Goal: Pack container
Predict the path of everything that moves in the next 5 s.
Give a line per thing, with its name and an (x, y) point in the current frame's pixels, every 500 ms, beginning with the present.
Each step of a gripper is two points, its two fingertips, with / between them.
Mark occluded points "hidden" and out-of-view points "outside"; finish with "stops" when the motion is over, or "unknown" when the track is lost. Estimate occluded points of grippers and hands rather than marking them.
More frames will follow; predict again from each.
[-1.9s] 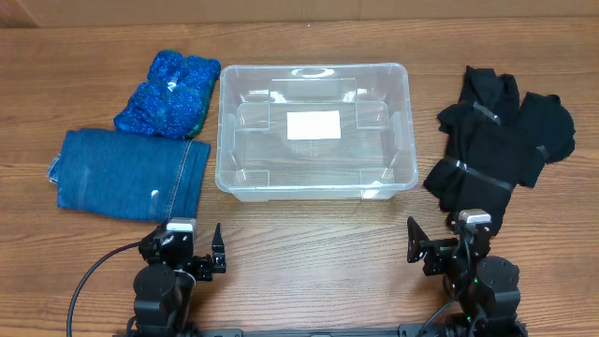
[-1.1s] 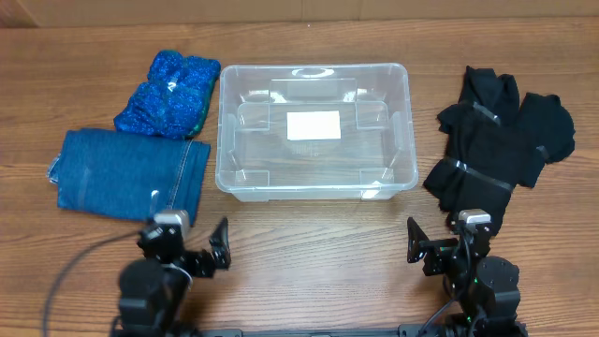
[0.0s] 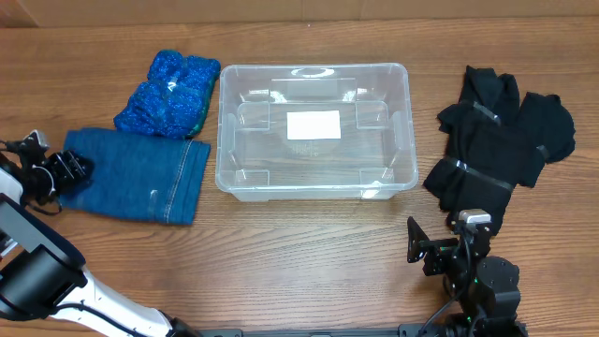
folded blue jeans: (133, 175) (138, 125) (304, 130) (318, 137) (314, 139) stops
blue sequin garment bundle: (170, 96) (174, 89) (172, 91) (171, 91) (189, 97) (185, 71) (264, 125) (260, 133) stops
left gripper: (92, 167)/(86, 176) (103, 97)/(95, 110) (290, 98)/(281, 109) (188, 86)/(177, 73) (171, 99)/(165, 90) (170, 63)/(161, 69) (268, 119)/(261, 103) (257, 121)/(252, 101) (258, 115)/(254, 87) (195, 131)/(185, 92) (195, 131)/(185, 92)
right gripper: (410, 217)/(461, 218) (410, 217)/(461, 218) (410, 217)/(461, 218) (410, 217)/(461, 218) (410, 217)/(461, 218) (410, 217)/(461, 218) (410, 217)/(461, 218) (410, 217)/(461, 218) (411, 208)/(464, 208) (423, 172)/(479, 169) (466, 182)/(489, 174)

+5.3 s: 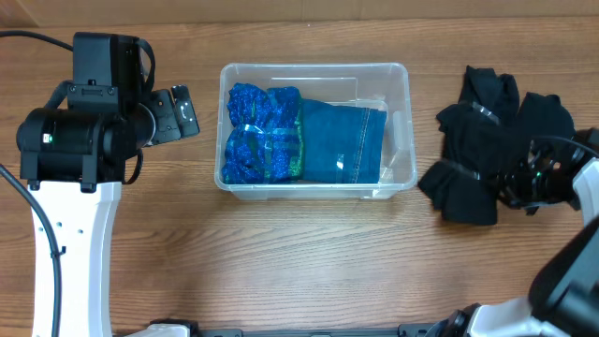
large black garment bundle: (470, 171) (318, 109) (323, 120) (328, 132) stops
crumpled black garment bundle: (480, 112) (480, 112) (480, 112) (480, 112) (446, 99) (386, 100) (373, 132) stops
flat black garment bundle: (536, 138) (536, 138) (536, 138) (536, 138) (536, 138) (536, 138) (536, 138) (536, 138) (536, 138) (523, 127) (437, 91)
right gripper: (492, 187)/(494, 177) (343, 120)/(343, 109) (417, 125)/(416, 107) (492, 129)/(490, 106) (457, 116)/(456, 105) (396, 109)/(396, 96) (372, 125)/(371, 107) (429, 134)/(424, 108) (556, 138)/(551, 112) (528, 134)/(528, 124) (446, 103)/(448, 91)

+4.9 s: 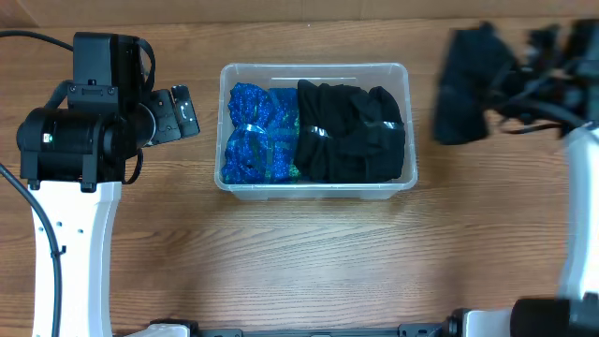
flat black garment bundle: (472, 84) (299, 120) stops
left gripper: (195, 131)/(185, 92) (195, 131)/(185, 92) (195, 131)/(185, 92) (195, 131)/(185, 92) (195, 131)/(185, 92) (195, 131)/(185, 92) (188, 154)/(157, 131) (192, 201)/(133, 204) (212, 218)/(161, 222) stops
right gripper: (484, 97)/(486, 86) (297, 126)/(297, 112) (349, 129)/(378, 115) (411, 149)/(469, 148) (417, 197)/(471, 196) (402, 213)/(449, 209) stops

